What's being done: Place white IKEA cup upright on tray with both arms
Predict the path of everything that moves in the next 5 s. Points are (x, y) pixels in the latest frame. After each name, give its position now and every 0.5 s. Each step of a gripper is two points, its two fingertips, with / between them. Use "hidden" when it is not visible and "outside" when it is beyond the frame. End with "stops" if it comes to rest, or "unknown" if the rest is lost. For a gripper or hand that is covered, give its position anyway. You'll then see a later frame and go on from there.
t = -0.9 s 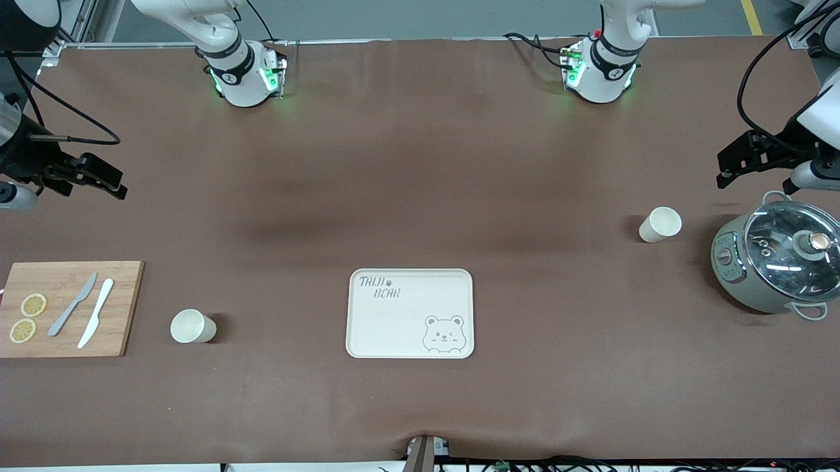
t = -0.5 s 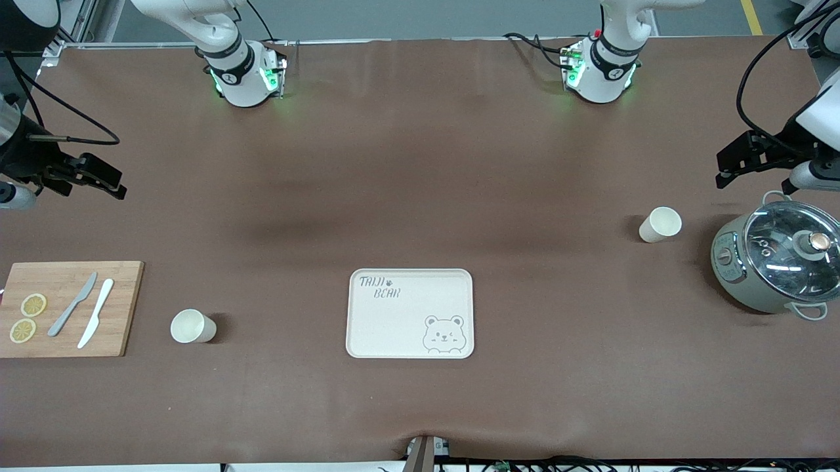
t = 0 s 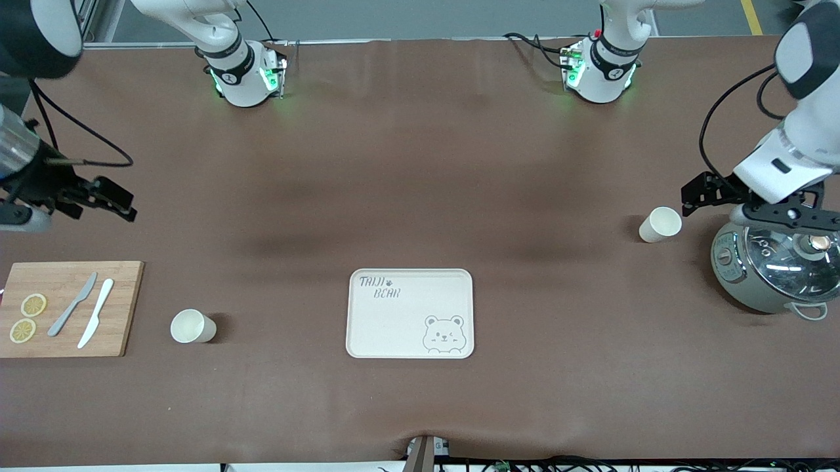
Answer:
white cup: (193, 326) (193, 326) (193, 326) (193, 326) (193, 326) (193, 326) (214, 326) (240, 326) (266, 325) hidden hidden
white cup: (660, 224) (660, 224) (660, 224) (660, 224) (660, 224) (660, 224) (642, 236) (619, 251) (595, 266) (517, 278) (470, 290)
robot's left gripper: (686, 212)/(738, 220) (702, 215)/(746, 225) (683, 222)/(723, 231) (674, 229)/(712, 237) (674, 228)/(711, 235) (669, 227)/(705, 234) (670, 233)/(684, 237) (673, 251)/(675, 252) (608, 271)/(610, 271) (529, 280)/(531, 280) (483, 292)/(485, 292)
robot's right gripper: (84, 215)/(133, 217) (135, 273)/(180, 274) (172, 307)/(213, 304) (183, 325)/(222, 321) (195, 326)/(226, 323) (208, 325)/(213, 325) (211, 329)/(212, 329) (228, 332)/(229, 332) (281, 323)/(282, 324) (341, 322)/(342, 322) (370, 319)/(371, 319)

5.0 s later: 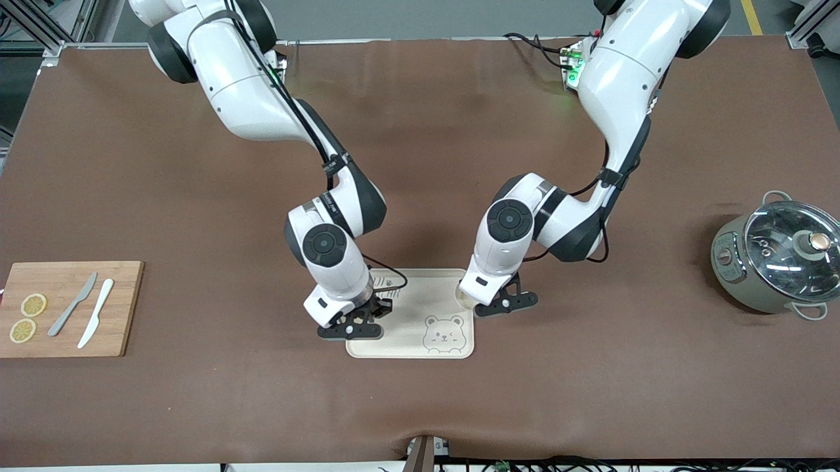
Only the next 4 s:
white cup: (470, 290) (438, 294) stops
robot's left gripper: (483, 292)/(485, 292) (452, 292)/(454, 291) (446, 295)/(453, 293) (440, 300)/(471, 291) (501, 311)/(541, 299) (603, 330)/(645, 328) (627, 325)/(670, 327) (671, 268)/(724, 266) (697, 202)/(758, 206)
robot's right gripper: (370, 319)/(371, 319) (377, 314)/(380, 314) (364, 316)/(393, 315) (336, 329)/(375, 332) (248, 337)/(289, 341) (168, 327)/(209, 335) (111, 286)/(153, 294) (85, 240)/(130, 244) (64, 208)/(112, 211)

